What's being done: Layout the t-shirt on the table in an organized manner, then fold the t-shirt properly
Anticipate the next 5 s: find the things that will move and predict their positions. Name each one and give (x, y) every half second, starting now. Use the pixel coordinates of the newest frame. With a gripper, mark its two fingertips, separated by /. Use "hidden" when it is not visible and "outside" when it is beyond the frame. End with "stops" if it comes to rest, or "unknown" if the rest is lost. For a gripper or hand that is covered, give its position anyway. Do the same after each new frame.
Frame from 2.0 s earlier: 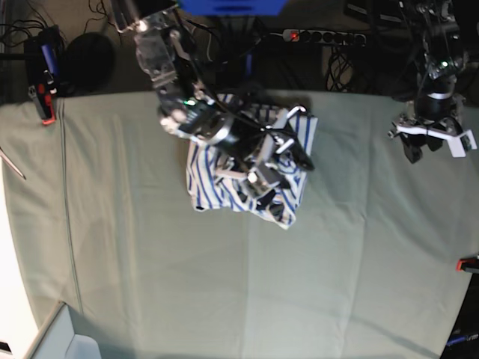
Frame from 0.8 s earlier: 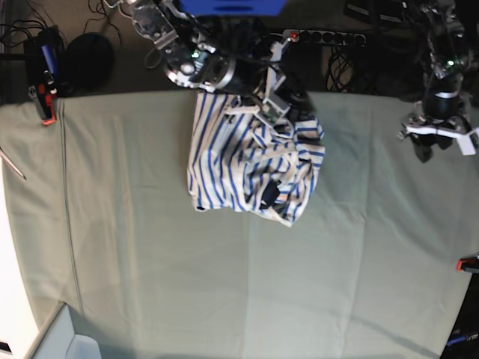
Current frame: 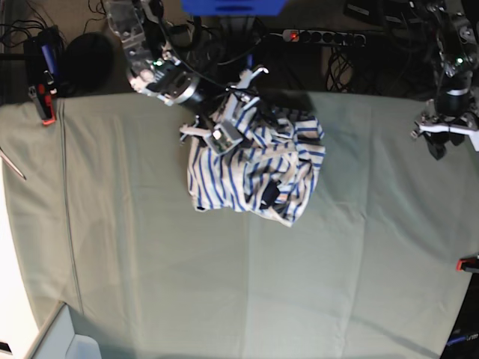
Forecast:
blue and white striped t-shirt: (254, 160) (254, 160) (255, 157) (255, 154) stops
robot's left gripper: (454, 142)/(438, 154) (453, 142)/(437, 153) (455, 142)/(438, 154) (455, 143)/(438, 155) (441, 166)/(428, 180) (339, 223)/(321, 232) (306, 203)/(287, 211) (292, 203)/(274, 211) (281, 225)/(280, 225) (301, 226)/(301, 227) (311, 229)/(310, 229)
robot's right gripper: (274, 124)/(251, 142) (279, 129)/(262, 142) (300, 106)/(299, 107) (309, 96)/(308, 97) (312, 88)/(301, 102) (293, 88)/(282, 101) (293, 88)/(282, 101) (293, 88)/(282, 102) (291, 84)/(280, 96) (290, 85)/(279, 98) (291, 89)/(279, 102)

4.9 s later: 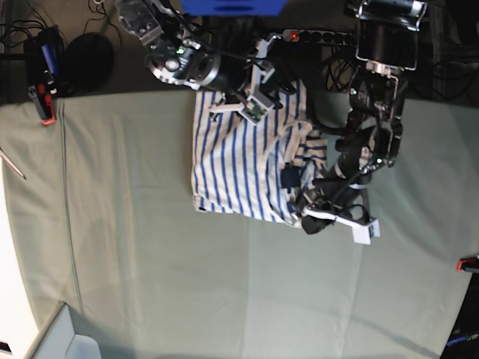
blue and white striped t-shirt: (257, 153) (257, 153) (257, 153) (256, 153) (252, 153) (227, 163) (194, 172) (185, 174) stops
robot's left gripper: (310, 229)/(309, 229) (327, 217)/(301, 235) (330, 160)/(308, 180) (305, 160)/(276, 174) (295, 164)/(287, 166) (256, 191)/(250, 188) (199, 214)/(195, 207) (176, 206)/(173, 198) (164, 245)/(150, 213) (320, 254)/(291, 239) (409, 152)/(379, 149)
robot's right gripper: (291, 89)/(279, 102) (293, 94)/(282, 108) (261, 116)/(242, 132) (258, 118)/(239, 134) (253, 124)/(233, 139) (180, 170)/(157, 179) (111, 178)/(89, 179) (106, 171)/(85, 171) (108, 170)/(86, 170) (118, 170)/(97, 170) (230, 179)/(209, 190)

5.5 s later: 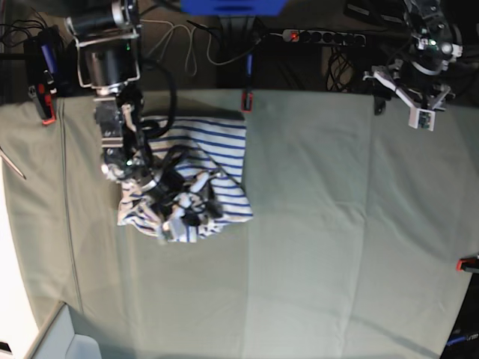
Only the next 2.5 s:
robot's left gripper: (411, 115)/(381, 110) (416, 111)/(386, 108) (393, 79)/(365, 77) (325, 66)/(325, 66) (316, 68)/(316, 68) (340, 49)/(340, 49)
robot's right gripper: (215, 213)/(196, 220) (154, 230)/(131, 231) (140, 193)/(113, 195) (100, 99)/(99, 99) (141, 46)/(140, 46) (154, 30)/(153, 30)

